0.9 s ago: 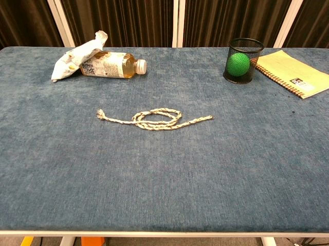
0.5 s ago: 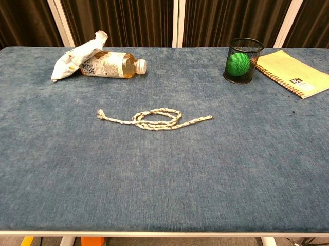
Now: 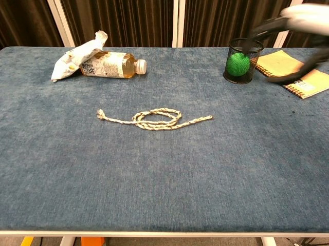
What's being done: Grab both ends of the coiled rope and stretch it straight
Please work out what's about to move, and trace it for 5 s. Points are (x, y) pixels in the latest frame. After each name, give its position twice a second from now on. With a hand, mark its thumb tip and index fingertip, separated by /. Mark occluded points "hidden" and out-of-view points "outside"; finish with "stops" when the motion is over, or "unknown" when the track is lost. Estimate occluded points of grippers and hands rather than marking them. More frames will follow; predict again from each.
beige braided rope: (155, 119) (155, 119) (155, 119) (155, 119) (157, 117) (162, 113) (167, 112) (167, 112) (167, 113) (168, 113) (177, 105)
left robot hand: outside outside outside outside outside outside (98, 111)/(113, 90) (108, 118)/(117, 104) (116, 123)/(120, 116) (118, 123)/(120, 118) (91, 109)/(93, 104)
right robot hand: (268, 79)/(245, 53) (199, 110)/(186, 99) (201, 122)/(191, 113) (198, 122)/(194, 118) (201, 114)/(198, 111) (209, 99)/(206, 95) (216, 90)/(213, 86) (217, 92)/(214, 88) (217, 94)/(215, 90) (220, 96)/(218, 92) (258, 85)/(253, 79)

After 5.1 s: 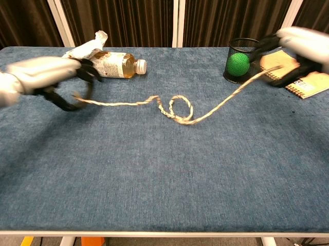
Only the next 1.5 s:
beige braided rope: (179, 104) (174, 105) (174, 115) (177, 123)
left robot hand: (84, 105)/(87, 100) (31, 94)/(32, 89) (24, 104)/(26, 97) (25, 116)/(33, 106)

